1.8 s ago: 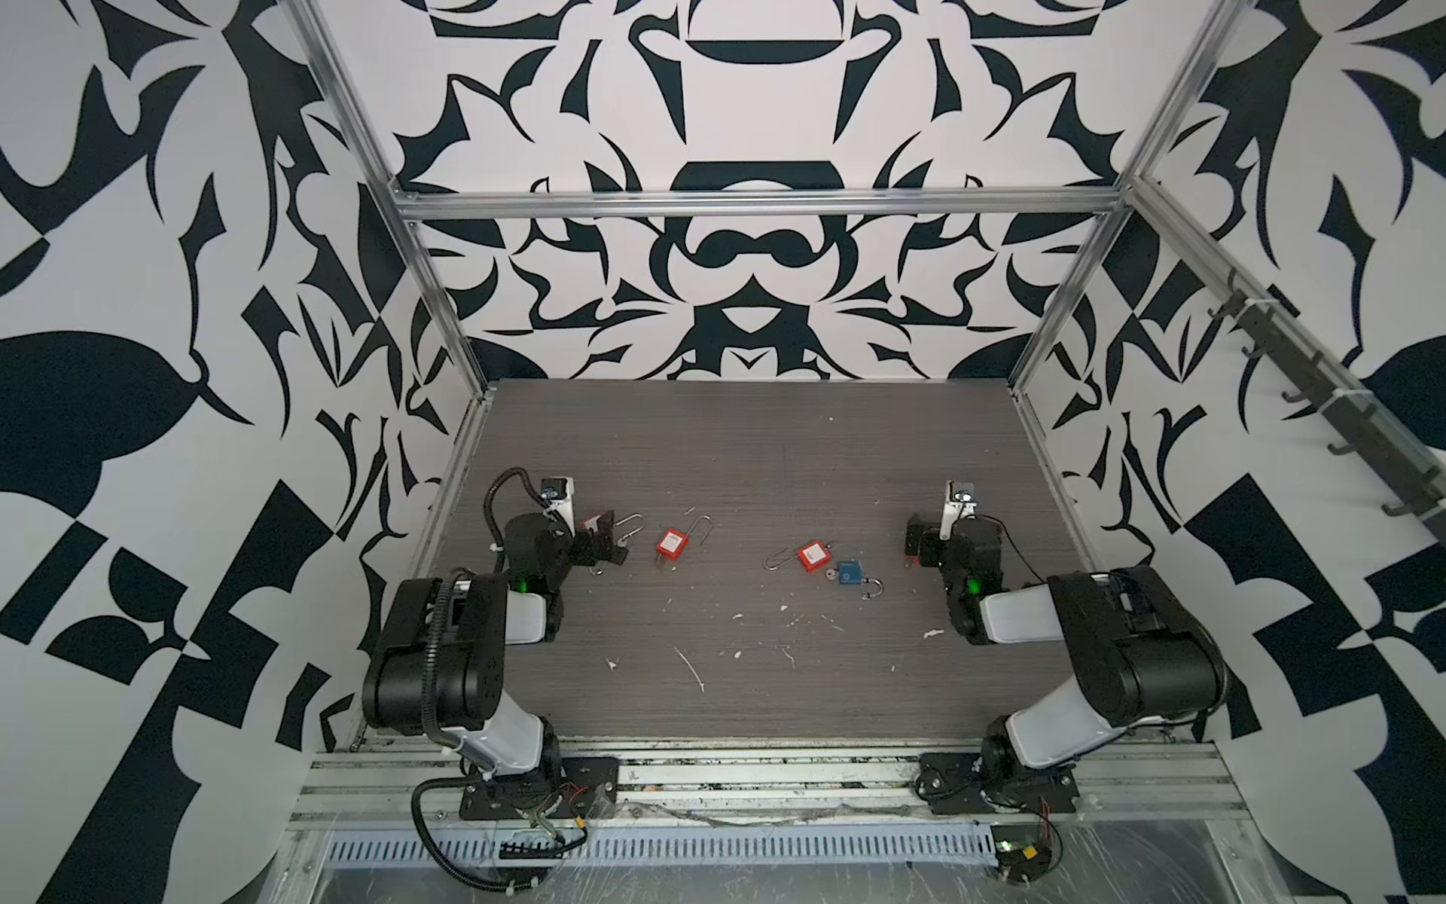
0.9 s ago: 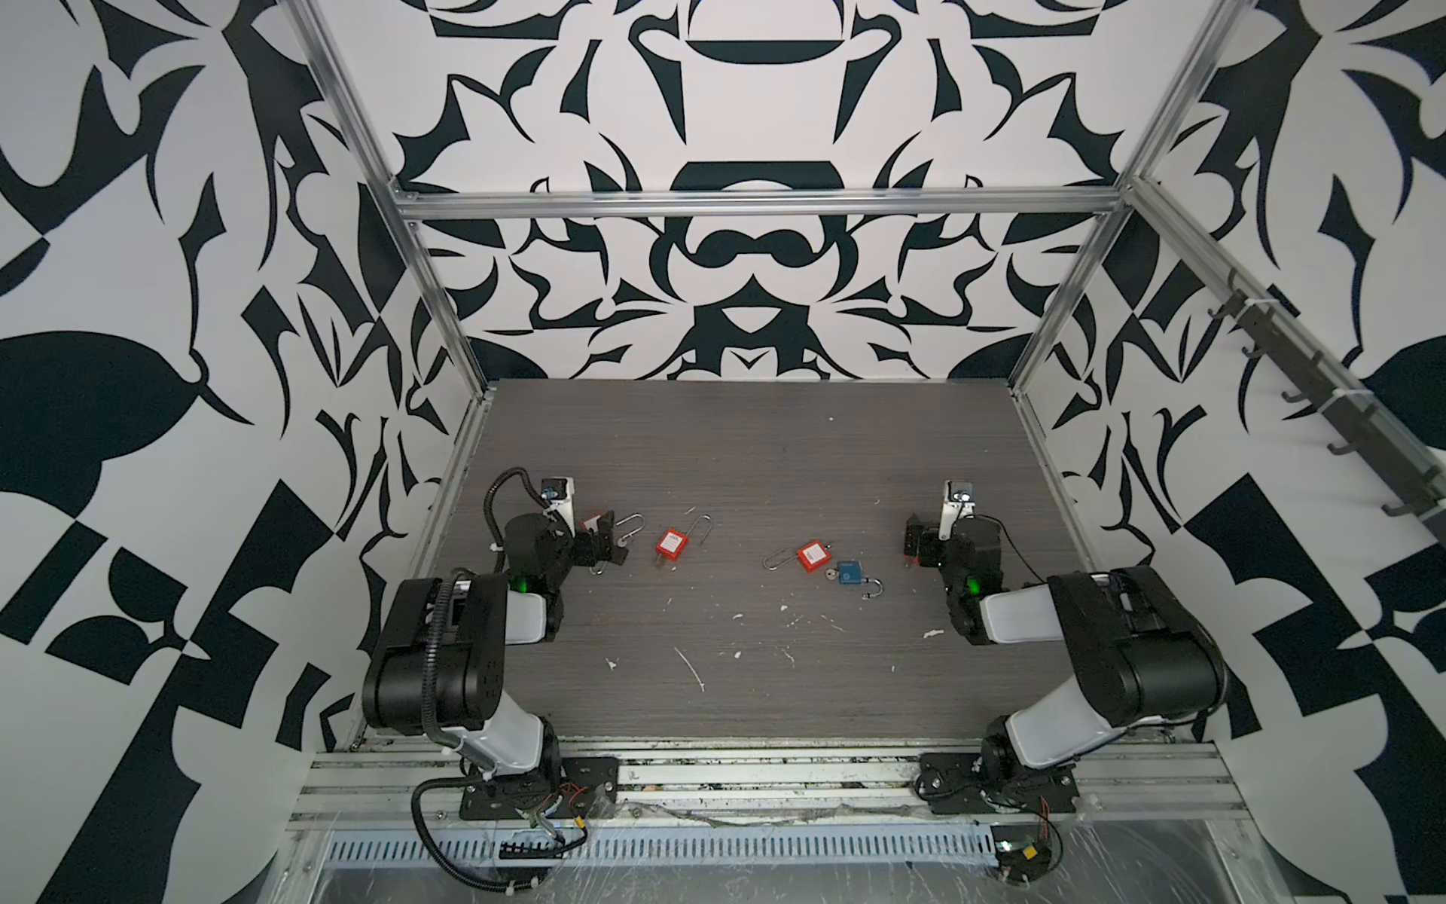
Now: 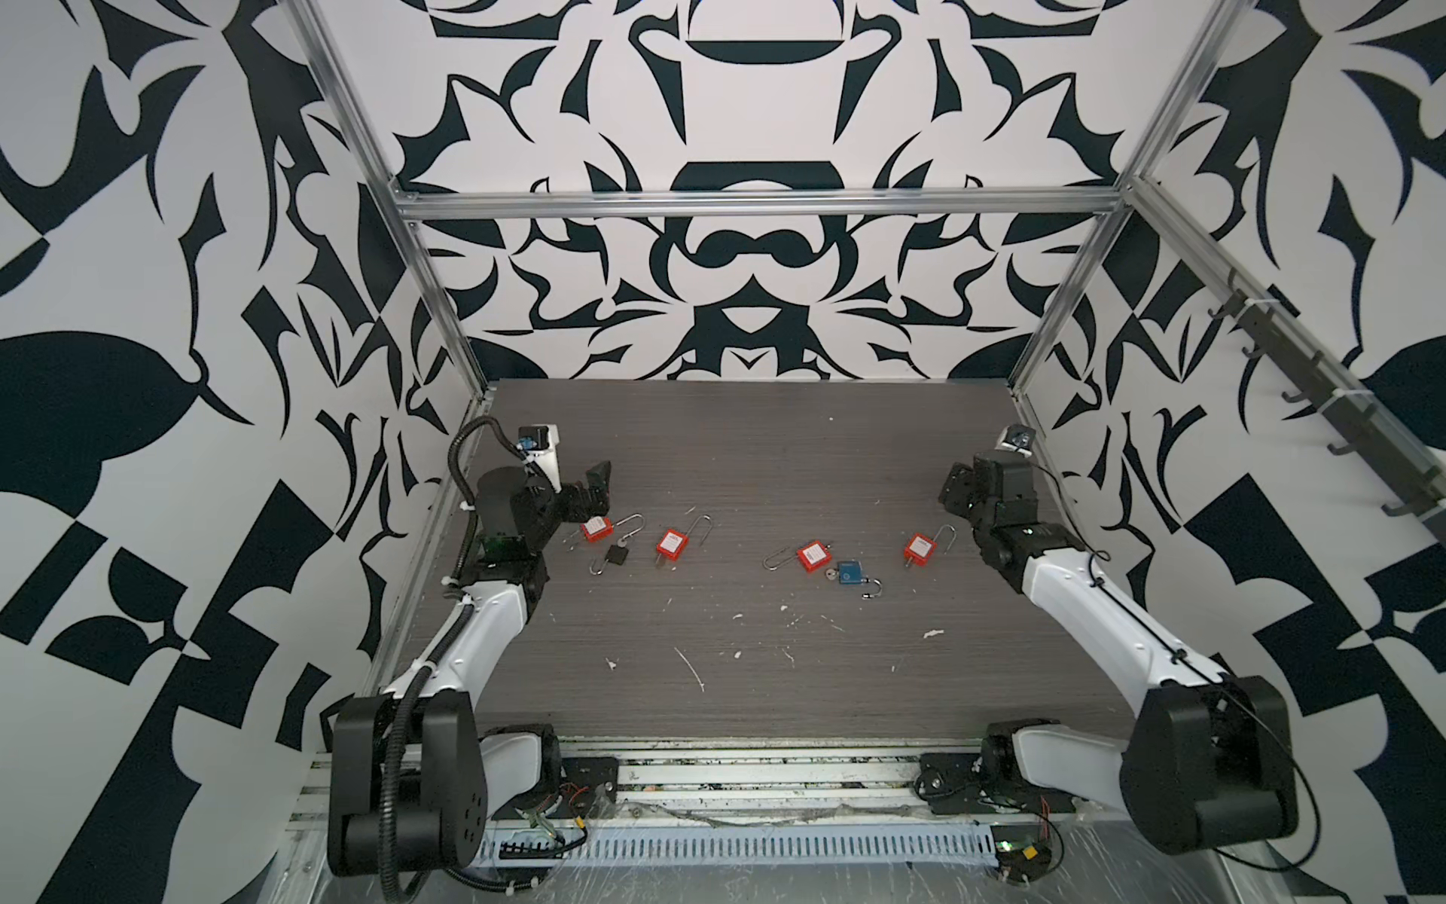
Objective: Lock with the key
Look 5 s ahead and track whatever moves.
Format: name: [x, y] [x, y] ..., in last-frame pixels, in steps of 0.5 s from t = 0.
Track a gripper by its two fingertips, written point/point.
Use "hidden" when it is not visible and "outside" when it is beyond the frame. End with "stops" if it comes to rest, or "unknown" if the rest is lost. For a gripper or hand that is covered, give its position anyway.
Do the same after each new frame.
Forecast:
red padlock: [922, 547] [922, 547] [922, 547] [922, 547] [922, 547] [922, 547] [883, 532] [838, 525] [809, 555] stops
robot's left gripper: [554, 463]/[609, 464] [640, 471]/[690, 475] [675, 475]/[724, 482] [678, 476]/[727, 484] [677, 480]/[726, 489] [677, 478]/[726, 487] [678, 473]/[727, 485] [730, 462]/[754, 490] [769, 503]/[771, 532] [775, 527]/[774, 553] [777, 544]/[776, 549]
robot's right gripper: [960, 474]/[1003, 491] [941, 537]/[973, 561] [920, 538]/[951, 561] [905, 534]/[934, 555] [903, 537]/[930, 553] [909, 542]/[931, 550] [892, 527]/[913, 528] [833, 538]/[844, 519] [814, 573]/[817, 549] stops

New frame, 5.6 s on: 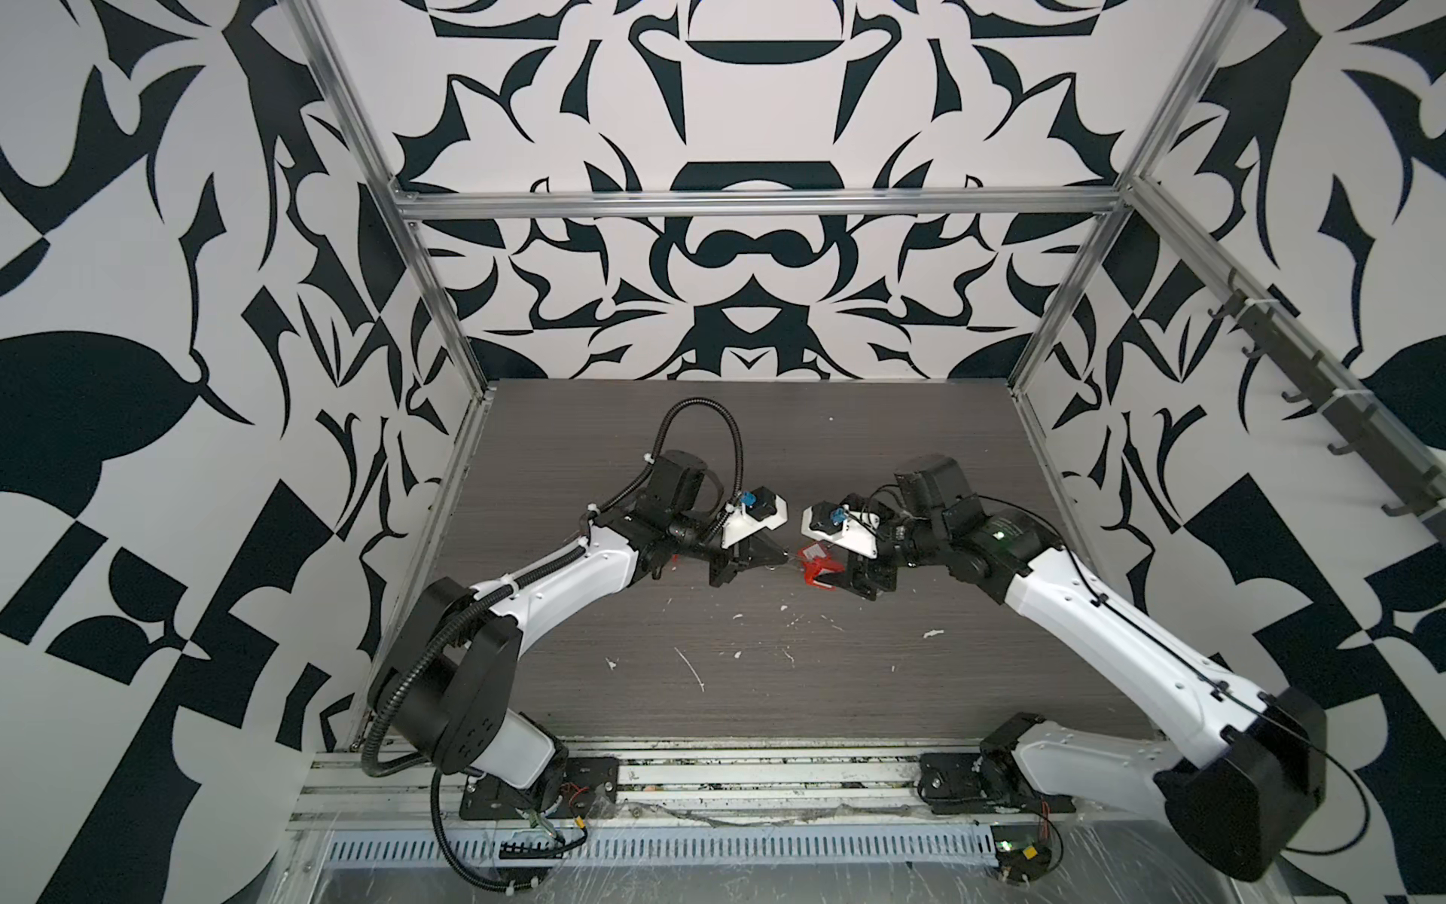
red padlock: [816, 567] [820, 559] [825, 560] [827, 565] [827, 569] [826, 565] [825, 561] [817, 559] [816, 555] [823, 535] [831, 527]
robot's left gripper: [785, 556]/[785, 558] [785, 548]/[786, 550] [788, 551]/[788, 554] [793, 556]/[793, 558] [795, 560]/[795, 562] [796, 556]/[796, 558] [796, 552]/[796, 554] [799, 555]/[799, 557] [799, 550]/[800, 552] [793, 518]/[793, 520] [796, 518]/[796, 520]
robot's right gripper: [815, 578]/[821, 525] [829, 577]/[839, 531] [843, 579]/[851, 542] [838, 580]/[844, 549] [834, 585]/[835, 569] [831, 577]/[831, 564] [829, 573]/[829, 561] [821, 574]/[821, 562] [819, 569]/[820, 558] [825, 545]/[832, 495] [855, 539]/[865, 506]

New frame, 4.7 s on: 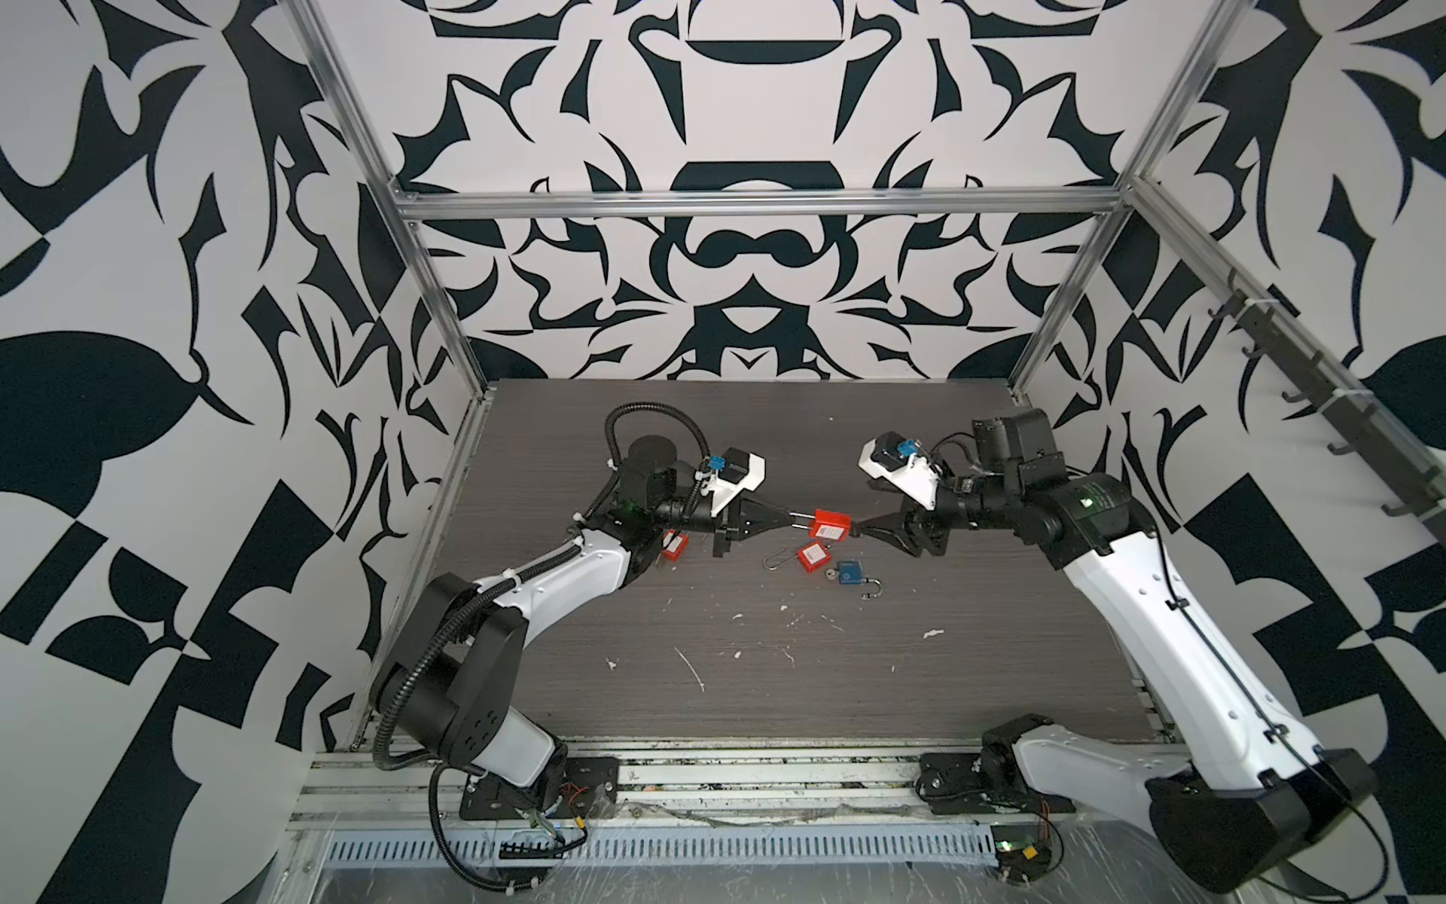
red padlock: [827, 524] [834, 529] [838, 532] [841, 535] [843, 537] [839, 542] [821, 548] [795, 564] [774, 589] [754, 599] [744, 600]
robot's left gripper: [794, 516]/[794, 518] [801, 523]/[801, 525] [805, 521]/[805, 523] [806, 520]/[806, 522] [810, 528]/[810, 530] [808, 532]/[808, 534] [784, 531]/[784, 533] [768, 543]/[768, 545] [756, 568]/[756, 570] [740, 583]/[740, 584] [732, 580]/[732, 581]
robot's right gripper: [856, 526]/[868, 487] [855, 548]/[862, 517] [856, 550]/[866, 520] [874, 563]/[884, 528] [868, 551]/[869, 534] [867, 555]/[867, 555] [876, 573]/[876, 572] [883, 573]/[883, 572] [848, 574]/[849, 574] [839, 588]/[840, 588] [825, 603]/[826, 603]

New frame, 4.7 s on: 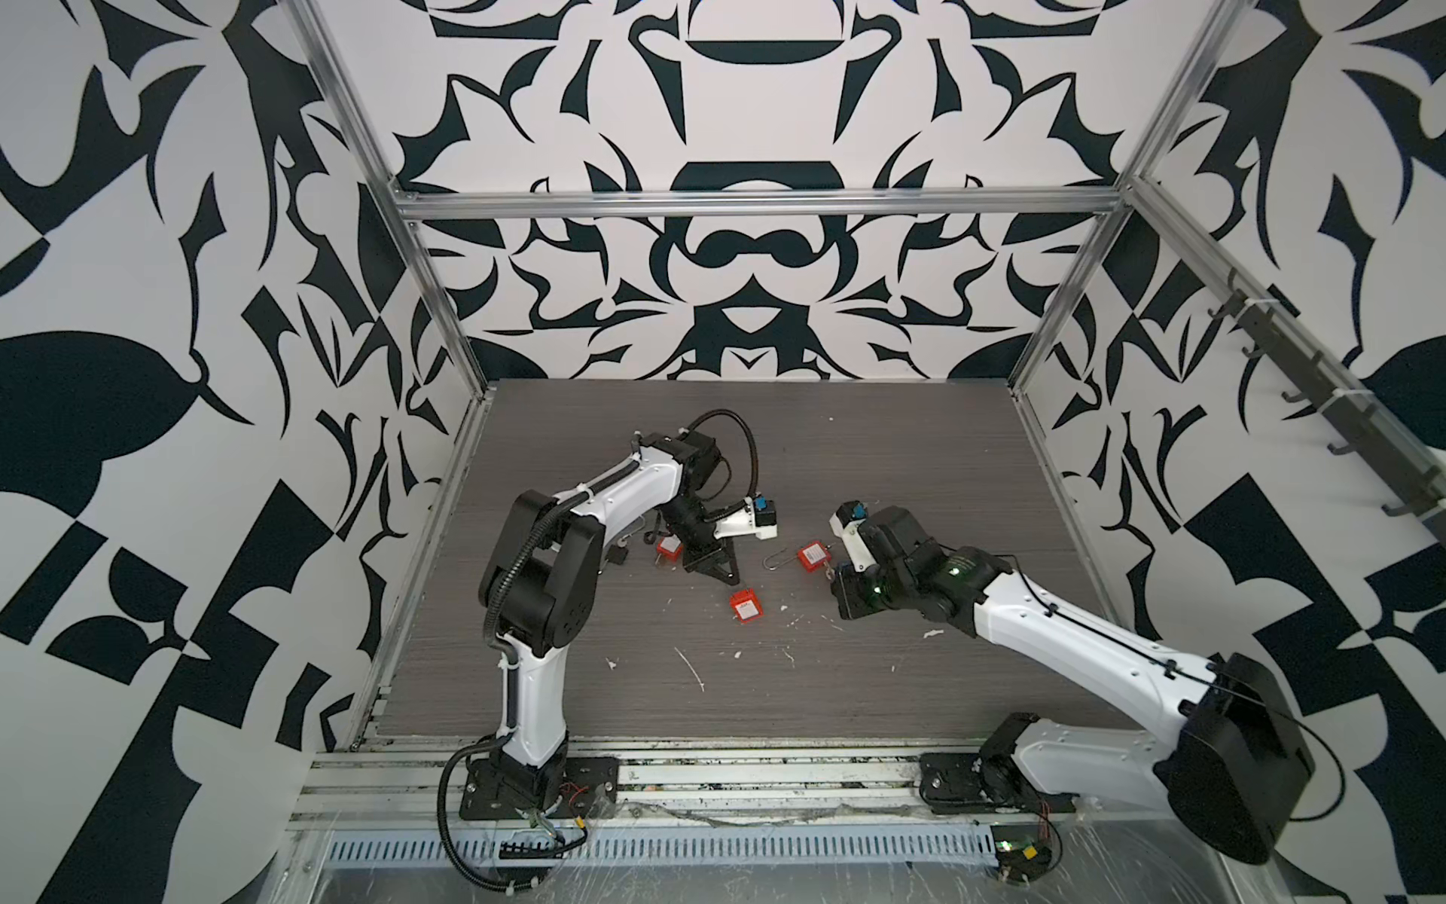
robot's left gripper: [734, 581]/[734, 582] [732, 576]/[733, 577] [737, 571]/[737, 577] [735, 535]/[741, 551] [691, 509]/[709, 526] [663, 478]/[692, 495] [657, 499]/[687, 514] [667, 504]/[710, 533] [674, 501]/[715, 533] [669, 490]/[714, 510] [682, 484]/[726, 510]
robot's right gripper: [833, 589]/[834, 589] [817, 600]/[818, 600] [810, 600]/[811, 600] [799, 606]/[800, 606] [768, 599]/[768, 599] [760, 604]/[761, 604] [749, 612]/[763, 609] [776, 578]/[809, 572] [832, 553]/[894, 561] [843, 543]/[884, 579] [848, 556]/[870, 590]

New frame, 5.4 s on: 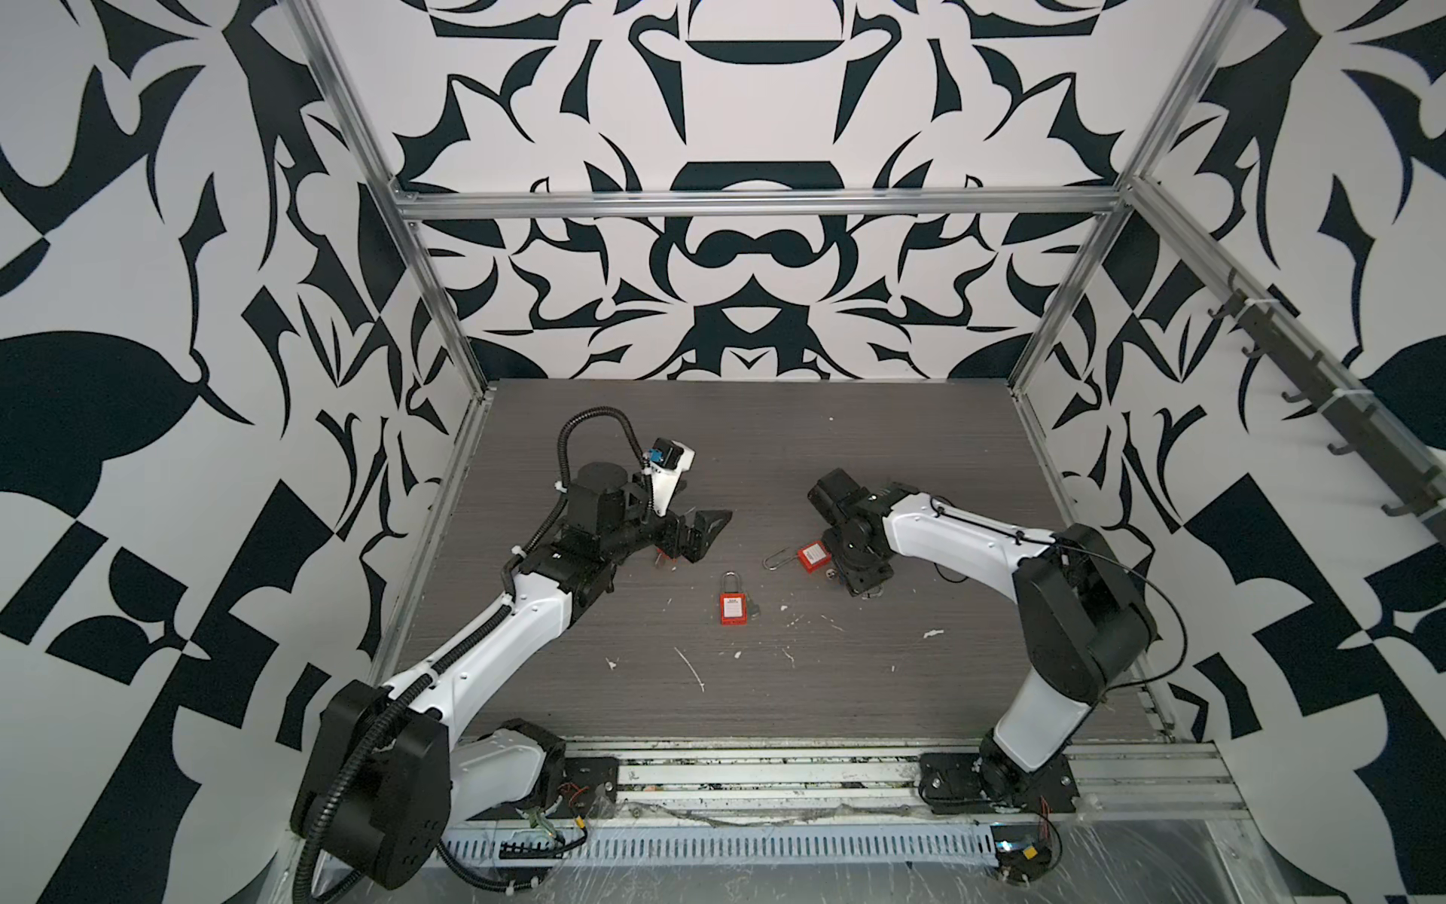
robot's left gripper: [687, 484]/[730, 514] [688, 494]/[731, 527] [694, 499]/[737, 534] [693, 502]/[737, 539] [689, 508]/[733, 545] [688, 511]/[732, 550] [689, 512]/[733, 551] stops

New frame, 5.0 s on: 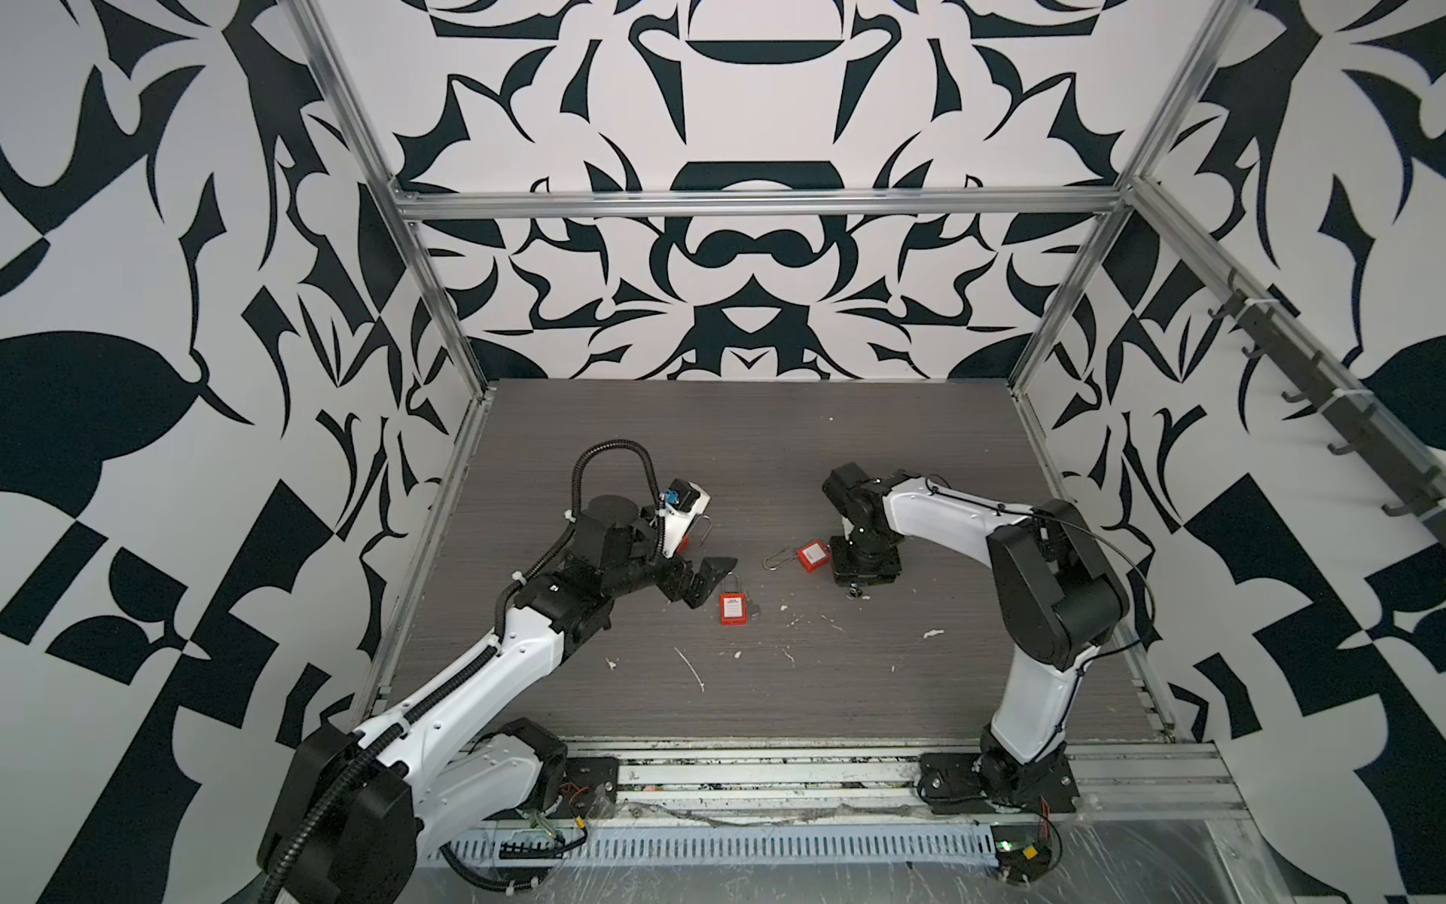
robot's left gripper: [694, 523]/[735, 562] [694, 522]/[736, 562] [698, 523]/[738, 565] [724, 522]/[750, 580] [772, 547]/[771, 589] [790, 565]/[787, 587] [791, 587]/[790, 591] [785, 586]/[785, 590] [785, 582]/[785, 586] [786, 590]/[786, 594] [781, 584]/[782, 605]
robot's right gripper: [842, 583]/[868, 582] [842, 582]/[863, 582] [844, 578]/[864, 575] [834, 581]/[846, 566] [826, 609]/[828, 589] [818, 617]/[817, 596] [817, 621]/[816, 600] [810, 601]/[811, 566] [817, 597]/[819, 567] [809, 602]/[809, 587] [808, 604]/[808, 594]

